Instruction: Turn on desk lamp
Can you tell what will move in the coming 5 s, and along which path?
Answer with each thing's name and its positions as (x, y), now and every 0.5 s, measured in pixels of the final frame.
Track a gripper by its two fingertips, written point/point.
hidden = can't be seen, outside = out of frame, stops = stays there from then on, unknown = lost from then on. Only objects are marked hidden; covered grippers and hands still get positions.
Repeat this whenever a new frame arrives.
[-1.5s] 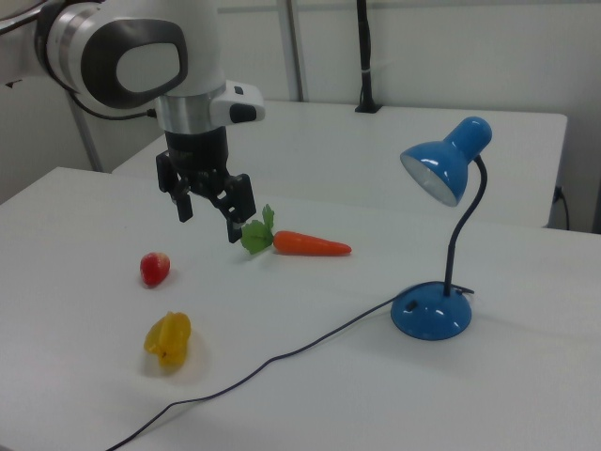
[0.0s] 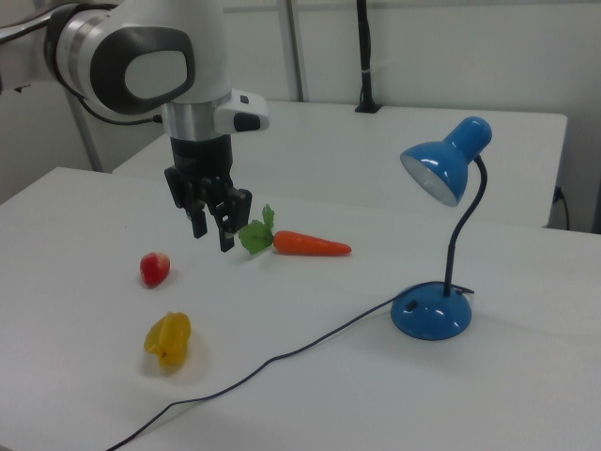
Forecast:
gripper: (236, 248)/(210, 236) (254, 246)/(254, 246) (292, 252)/(292, 251) (344, 267)/(343, 267) (375, 286)/(375, 286) (411, 303)/(411, 303) (423, 297)/(423, 297) (425, 294)/(424, 294) (425, 294)/(424, 294) (424, 299)/(423, 299) (424, 299)/(424, 299)

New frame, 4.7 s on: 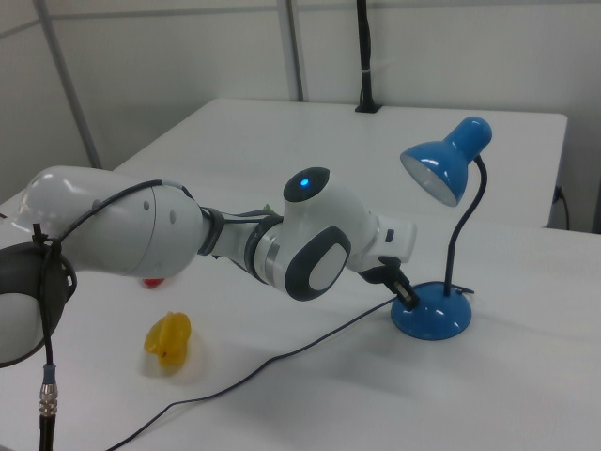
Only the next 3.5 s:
gripper: (424, 299)/(424, 299) (425, 298)/(425, 298) (429, 294)/(429, 294) (415, 278)/(414, 277) (329, 263)/(329, 262) (251, 241)/(251, 240) (223, 242)/(194, 234) (230, 240)/(190, 228)

